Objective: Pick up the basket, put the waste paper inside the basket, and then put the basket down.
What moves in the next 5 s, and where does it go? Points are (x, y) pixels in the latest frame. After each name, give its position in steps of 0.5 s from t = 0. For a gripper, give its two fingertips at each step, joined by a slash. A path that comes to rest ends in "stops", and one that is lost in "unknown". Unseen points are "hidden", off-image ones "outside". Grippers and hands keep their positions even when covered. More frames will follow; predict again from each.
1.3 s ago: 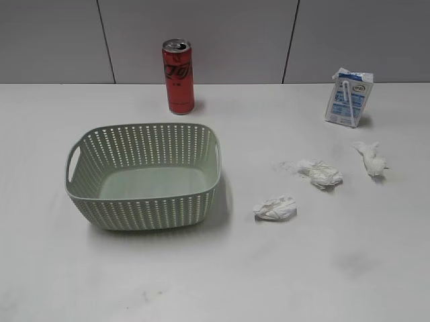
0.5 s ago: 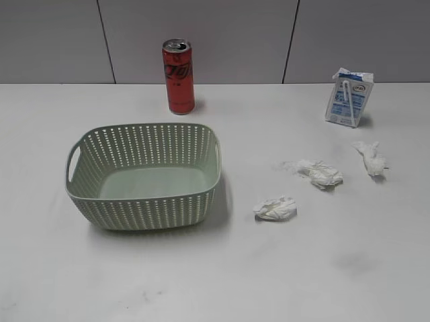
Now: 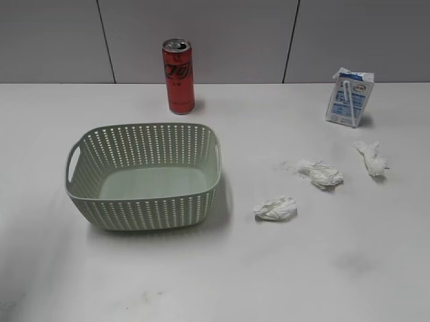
green perforated plastic basket: (144, 176) (143, 173) (143, 171) (143, 169) (142, 167) (142, 164) (142, 162) (141, 160) (141, 157) (141, 155) (140, 153)
robot's left gripper: outside (69, 159)/(99, 160) (91, 177)/(96, 177) (76, 149)/(77, 149) (72, 148)/(72, 148) (72, 148)/(73, 148) (77, 149)/(77, 149) stops
robot's right gripper: outside outside outside outside (429, 180)/outside (303, 158)/(331, 166) (303, 169)/(329, 174) outside outside outside outside

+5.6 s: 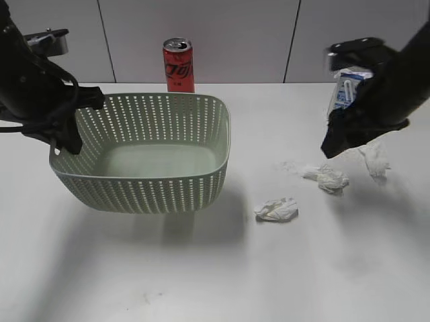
green perforated plastic basket: (140, 152) (140, 152) (140, 152) (140, 152) (140, 153) (139, 152) (140, 151) (140, 152) (132, 157) (104, 175) (98, 185)
crumpled white paper wad: (325, 178) (326, 177) (305, 145) (208, 92) (172, 163) (167, 166) (167, 164) (168, 164) (163, 167) (140, 183) (138, 191)
twisted white paper strip: (372, 158) (372, 158) (372, 158) (372, 158) (372, 158) (372, 159) (377, 148) (343, 97) (161, 75) (92, 173) (73, 212)
robot's left gripper: (77, 149)/(77, 149) (77, 149)/(77, 149) (77, 149)/(77, 149) (76, 149)/(76, 149) (75, 149)/(76, 149) (76, 148)/(76, 148) (77, 147)/(77, 147) (76, 148)/(76, 148) (75, 149)/(76, 149) (34, 154)/(35, 154) (33, 182)/(33, 182)
robot's right gripper: (326, 153)/(354, 142) (312, 186)/(335, 174) (319, 151)/(321, 150) (179, 84)/(181, 81) (185, 86)/(221, 69) (358, 101)/(393, 99) (356, 163)/(387, 160) (357, 72)/(357, 72) (147, 109)/(170, 93) (254, 86)/(289, 73) (266, 214)/(292, 200)

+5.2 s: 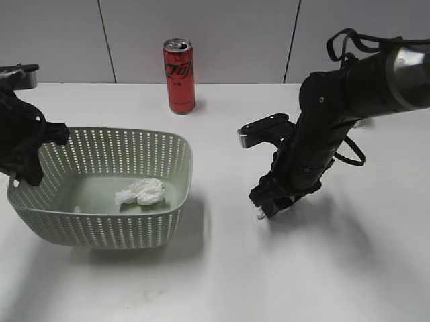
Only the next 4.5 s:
green perforated plastic basket: (100, 187) (116, 186) (133, 173) (150, 147) (176, 150) stops
crumpled white paper wad: (141, 193) (156, 189) (173, 174) (189, 147) (208, 151) stops
twisted white paper strip: (77, 215) (93, 214) (116, 195) (143, 151) (176, 150) stops
crumpled white paper ball: (275, 209) (231, 87) (138, 174) (145, 161) (177, 156) stops
robot's left gripper: (35, 181)/(35, 181) (52, 180)/(52, 180) (67, 178)/(67, 178) (96, 136)/(96, 136) (121, 147)/(121, 147) (119, 142)/(128, 142) (82, 118)/(125, 116) outside outside outside
robot's right gripper: (269, 214)/(287, 204) (226, 76)/(228, 75) (136, 155)/(170, 132) (328, 30)/(365, 24) outside outside outside stops

